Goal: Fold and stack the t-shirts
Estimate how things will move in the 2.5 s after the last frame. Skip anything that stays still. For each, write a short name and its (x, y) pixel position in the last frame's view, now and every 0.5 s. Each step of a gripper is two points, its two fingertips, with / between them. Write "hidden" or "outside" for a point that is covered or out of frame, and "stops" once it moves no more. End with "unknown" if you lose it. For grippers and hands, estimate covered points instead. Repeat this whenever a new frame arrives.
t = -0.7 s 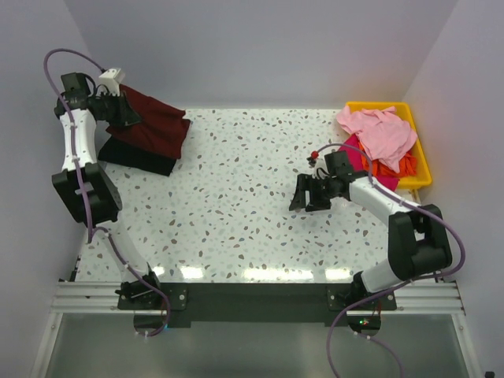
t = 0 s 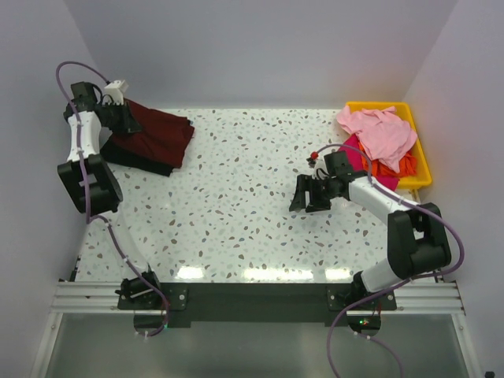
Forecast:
robot's left gripper: (139, 128)/(140, 128) (108, 130)/(132, 127) (144, 137)/(172, 136) (197, 187)/(224, 189) (195, 187)/(222, 187) (193, 186)/(220, 185)
robot's right gripper: (290, 209)/(305, 210) (289, 210)/(307, 211) (291, 201)/(310, 201) (293, 195)/(313, 194) (295, 192)/(315, 191) (296, 190)/(317, 190)

